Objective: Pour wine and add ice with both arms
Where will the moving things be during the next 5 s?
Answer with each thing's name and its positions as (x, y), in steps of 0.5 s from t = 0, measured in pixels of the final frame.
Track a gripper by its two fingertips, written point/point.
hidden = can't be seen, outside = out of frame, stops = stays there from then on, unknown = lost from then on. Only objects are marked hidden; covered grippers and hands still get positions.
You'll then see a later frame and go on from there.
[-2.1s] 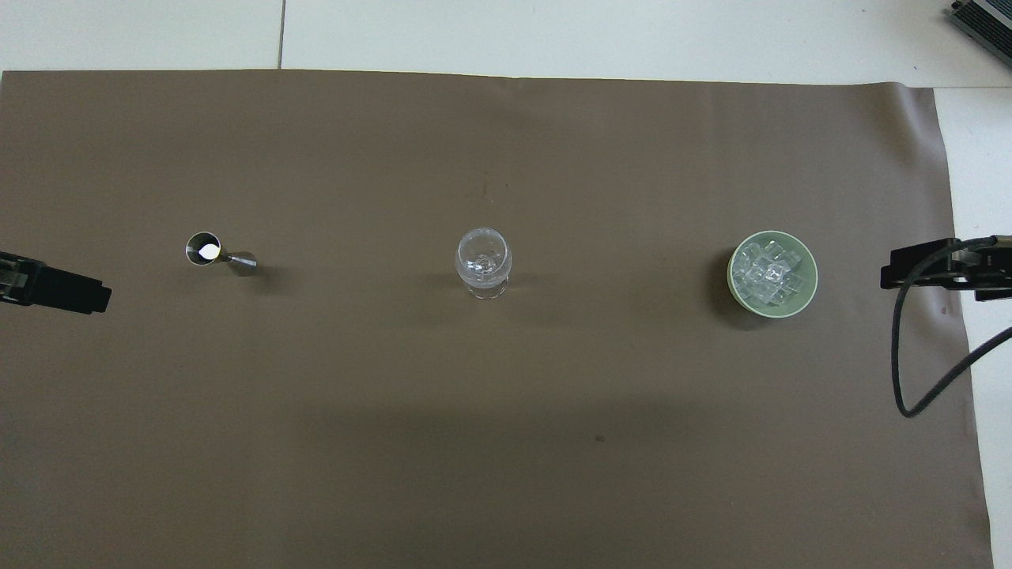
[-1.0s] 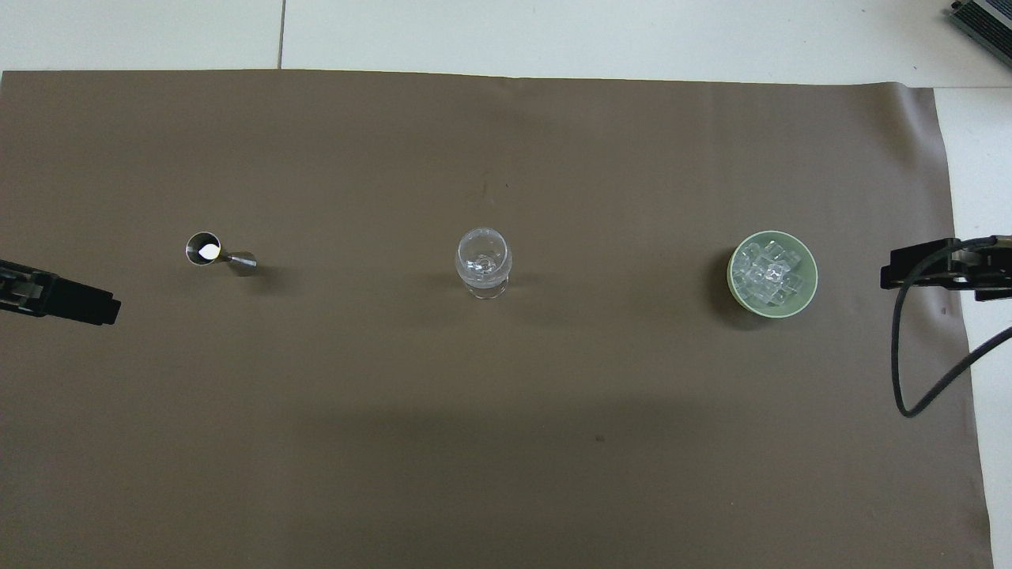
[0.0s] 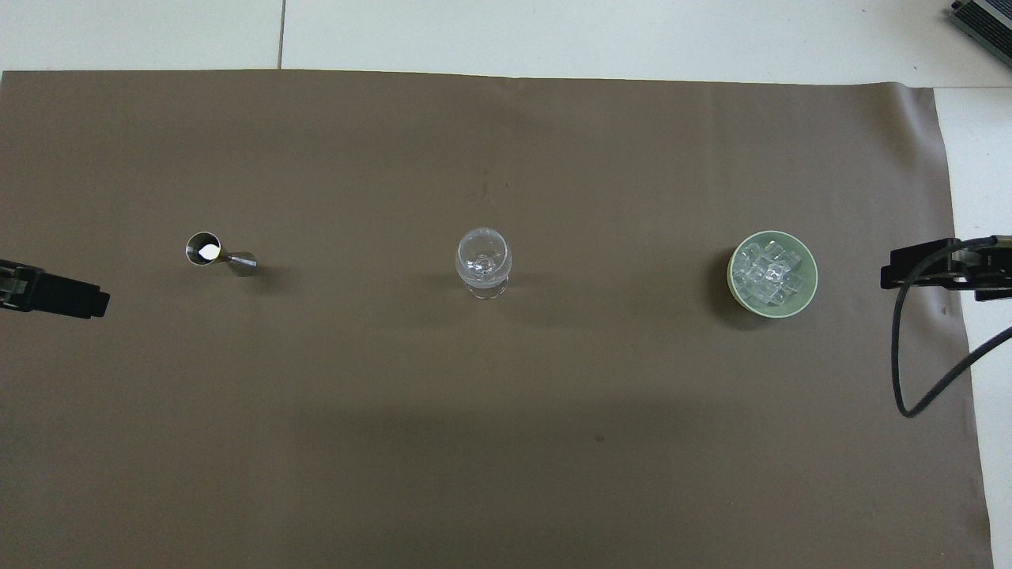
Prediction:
robot's left gripper: (96, 303)/(3, 285) (96, 300)/(3, 282) (100, 302)/(7, 285) (102, 303)/(10, 286) (102, 303)/(10, 286) (103, 290)/(10, 273) (109, 248)/(18, 232) (101, 215)/(14, 204) (103, 204)/(17, 194) (85, 195)/outside (67, 183)/outside

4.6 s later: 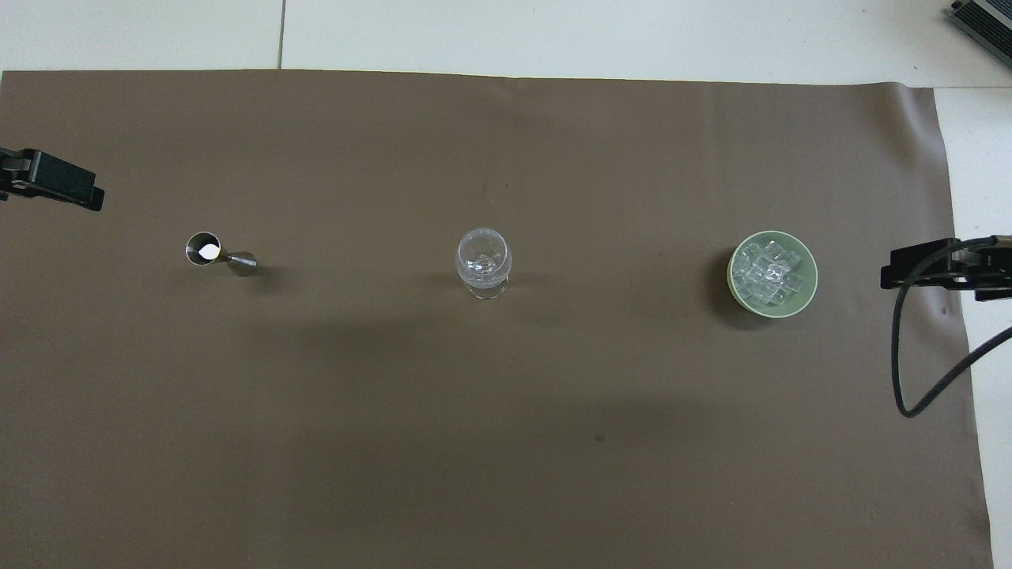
robot's left gripper: (75, 188)/outside (63, 188)/outside (93, 175)/(18, 199) (102, 159)/(47, 210) (108, 155)/(71, 219) (115, 155)/(85, 223) (90, 167)/(73, 237) (104, 182)/(103, 246) (135, 213)/(137, 270) (175, 247)/(180, 302) (187, 245)/(197, 300)

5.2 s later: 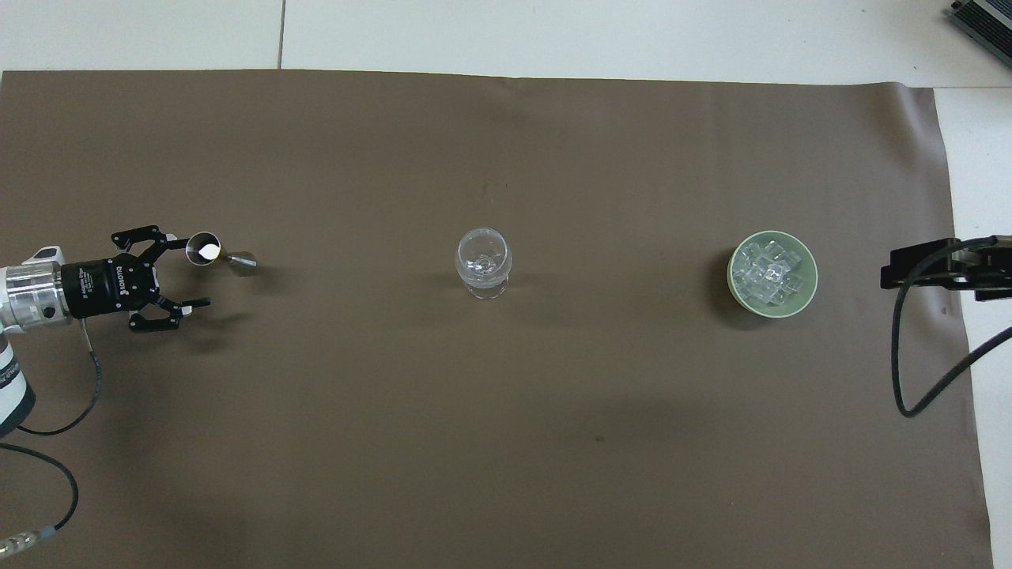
steel jigger: (221, 256) (221, 256) (221, 256) (221, 256) (221, 256) (221, 256) (221, 256) (221, 255) (232, 245) (249, 232) (276, 225)
robot's left gripper: (194, 243)/(206, 297) (203, 242)/(216, 297) (208, 237)/(224, 291) (219, 238)/(233, 281) (220, 235)/(235, 276) (230, 242)/(240, 266) (232, 245)/(237, 256) (234, 244)/(239, 255) (251, 232)/(255, 244) (261, 223)/(265, 236) (285, 217)/(288, 231)

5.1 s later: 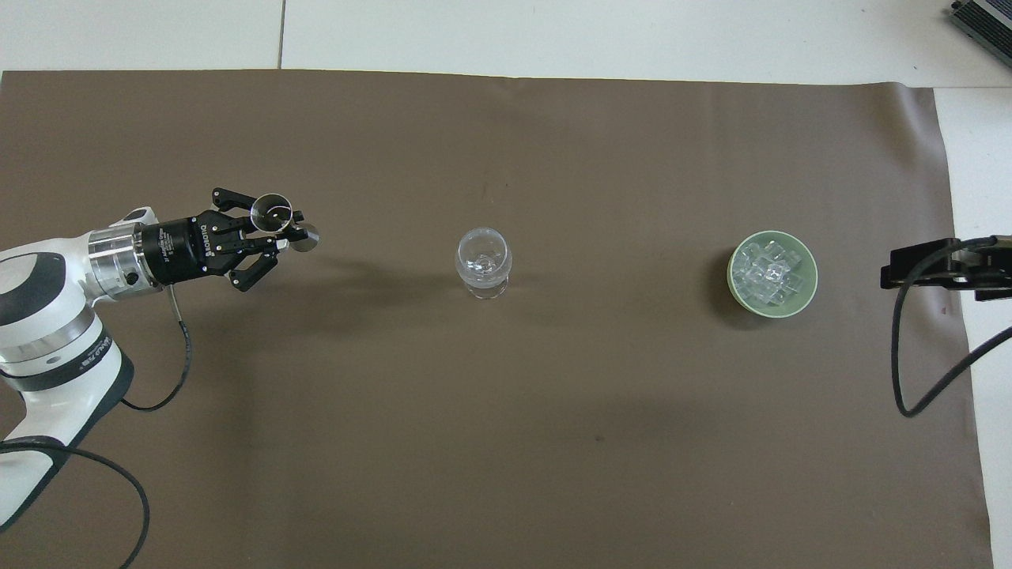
steel jigger: (285, 223) (328, 219) (368, 213) (400, 216) (419, 226) (423, 229) (423, 227) (428, 226) (430, 223) (432, 223) (438, 219)
robot's left gripper: (297, 216)/(300, 229) (336, 212)/(339, 226) (379, 206)/(383, 220) (407, 206)/(411, 221) (429, 217)/(433, 232) (420, 212)/(423, 227) (431, 210)/(435, 225) (433, 212)/(435, 227) (434, 208)/(435, 223) (433, 204)/(434, 219) (439, 201)/(439, 215)

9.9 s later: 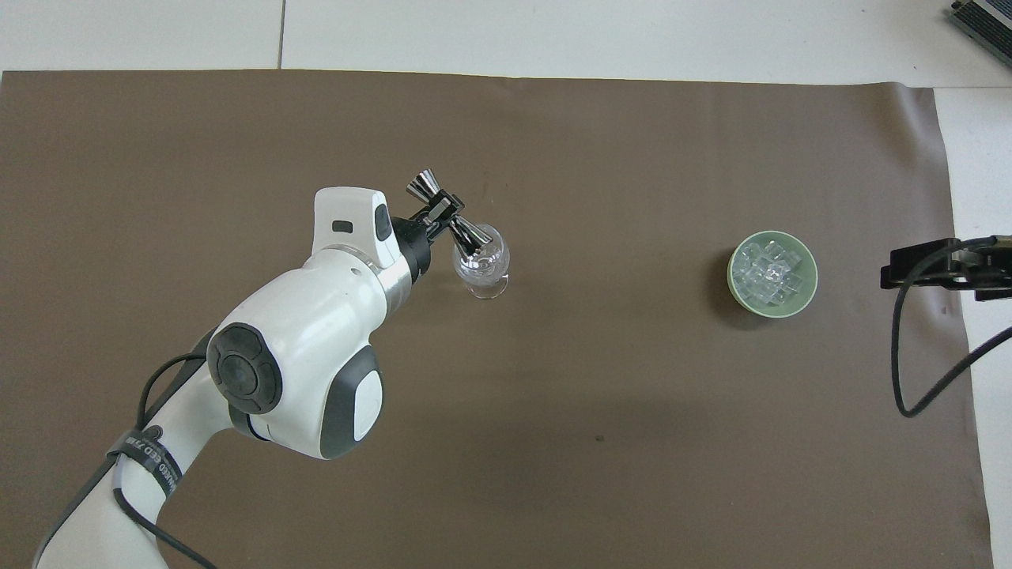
steel jigger: (452, 217) (452, 215) (449, 214) (423, 203) (362, 181) (301, 173) (252, 167) (230, 171) (218, 175) (208, 194) (204, 215)
robot's left gripper: (456, 200)/(448, 210) (456, 199)/(448, 208) (453, 198)/(447, 209) (425, 186)/(424, 200) (364, 163)/(368, 179) (308, 162)/(313, 178) (263, 160)/(270, 174) (241, 164)/(248, 176) (225, 168)/(232, 179) (218, 193)/(224, 204) (214, 216)/(221, 226)

